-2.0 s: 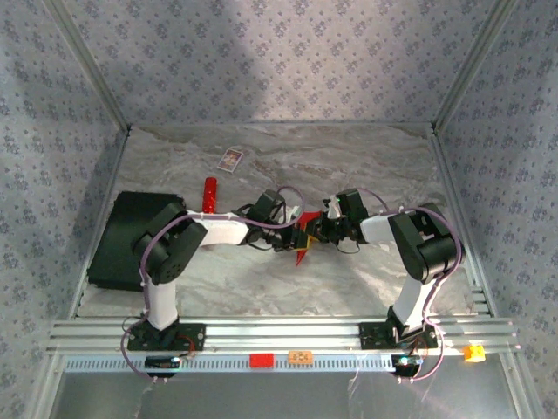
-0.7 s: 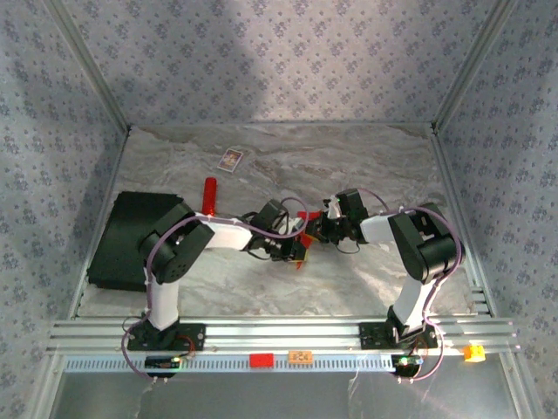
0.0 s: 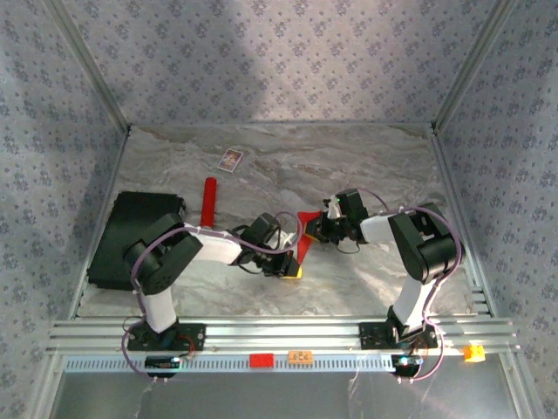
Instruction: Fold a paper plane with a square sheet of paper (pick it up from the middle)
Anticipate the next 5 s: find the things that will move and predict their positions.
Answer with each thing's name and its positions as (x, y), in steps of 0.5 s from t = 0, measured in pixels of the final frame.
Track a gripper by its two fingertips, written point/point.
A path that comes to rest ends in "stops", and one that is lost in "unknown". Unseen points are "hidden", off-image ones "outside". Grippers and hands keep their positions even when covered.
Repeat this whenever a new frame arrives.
robot's left gripper: (300, 275)/(300, 275) (309, 247)/(309, 247) (307, 251)/(307, 251) (301, 263)/(301, 263) (293, 266)/(294, 266) (304, 245)/(305, 245) (311, 246)/(311, 246) (305, 254)/(305, 254) stops
robot's right gripper: (305, 232)/(306, 233) (304, 232)/(306, 233) (304, 232)/(306, 233) (305, 232)/(306, 233) (306, 232)/(308, 233) (307, 233)/(309, 234) (307, 232)/(309, 234) (314, 230)/(317, 232) (306, 238)/(307, 239) (316, 233)/(317, 234) (325, 226)/(326, 227)

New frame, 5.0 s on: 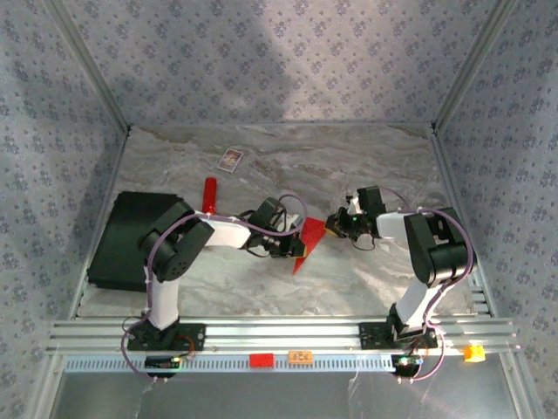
robot's left gripper: (305, 256)/(305, 256) (305, 256)/(305, 256) (300, 257)/(300, 257) (307, 240)/(307, 240) (313, 252)/(313, 252) (311, 254)/(311, 254) (311, 254)/(311, 254) (311, 254)/(311, 254) (311, 254)/(311, 254) (311, 255)/(311, 255) (311, 260)/(311, 260)
robot's right gripper: (325, 226)/(326, 227) (334, 221)/(334, 222) (337, 218)/(338, 219) (328, 226)/(328, 227) (324, 230)/(325, 231) (324, 220)/(325, 221) (323, 230)/(324, 231) (332, 219)/(333, 221) (312, 230)/(314, 230) (317, 237)/(317, 238) (317, 237)/(318, 238)

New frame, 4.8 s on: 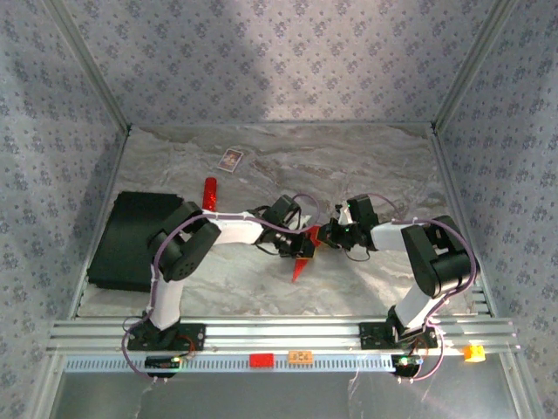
robot's left gripper: (313, 257)/(314, 257) (304, 267)/(304, 267) (294, 277)/(294, 277) (289, 252)/(289, 252) (290, 247)/(291, 247) (293, 249)/(295, 248) (295, 251)/(298, 250) (297, 253)/(300, 252) (298, 254)/(302, 253) (299, 257)/(304, 255) (301, 260)/(306, 258)
robot's right gripper: (317, 237)/(317, 238) (317, 237)/(318, 238) (316, 237)/(317, 237) (318, 228)/(321, 230) (323, 239)/(327, 241) (322, 242)/(325, 245) (318, 247)/(322, 249) (315, 249)/(319, 251) (313, 253)/(317, 255) stops

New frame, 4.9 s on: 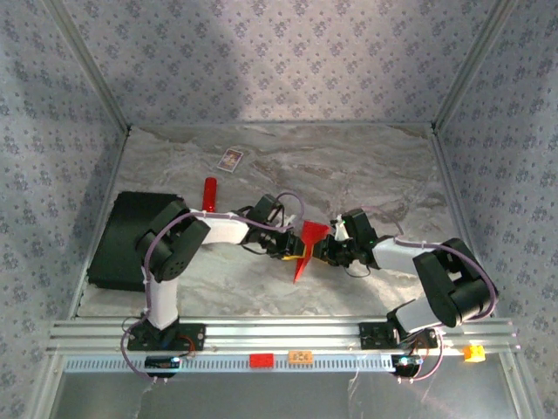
red folded paper: (310, 243) (309, 243) (300, 238) (287, 232) stops
robot's left gripper: (300, 258)/(305, 256) (304, 262)/(305, 261) (294, 244)/(294, 244) (277, 240)/(277, 240) (273, 245)/(275, 245) (272, 246)/(276, 247) (275, 246)/(280, 247) (275, 248)/(280, 249) (276, 248)/(282, 249) stops
robot's right gripper: (311, 254)/(315, 256) (311, 254)/(314, 256) (318, 248)/(321, 250) (319, 243)/(322, 245) (318, 245)/(322, 247) (317, 246)/(320, 248) (316, 246)/(320, 248) (317, 246)/(320, 248) (317, 245)/(321, 247) (322, 241)/(325, 243) (323, 240)/(327, 242)

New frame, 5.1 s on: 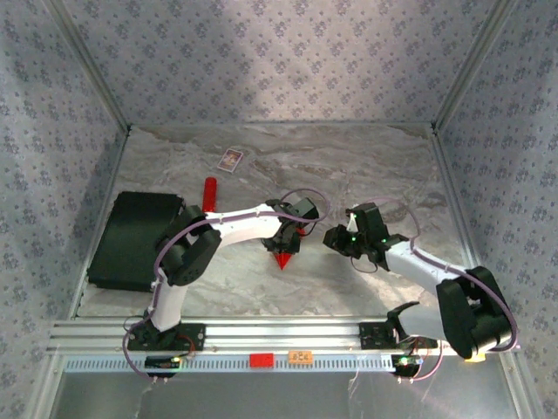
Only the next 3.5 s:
robot's left gripper: (277, 248)/(286, 249) (278, 244)/(289, 245) (265, 224)/(280, 225) (197, 202)/(230, 198) (152, 205)/(185, 200) (159, 200)/(190, 199) (156, 199)/(186, 196) (157, 199)/(186, 196)
robot's right gripper: (324, 240)/(328, 242) (331, 237)/(336, 240) (347, 216)/(360, 221) (373, 203)/(403, 210) (378, 204)/(406, 207) (370, 203)/(400, 203) stops

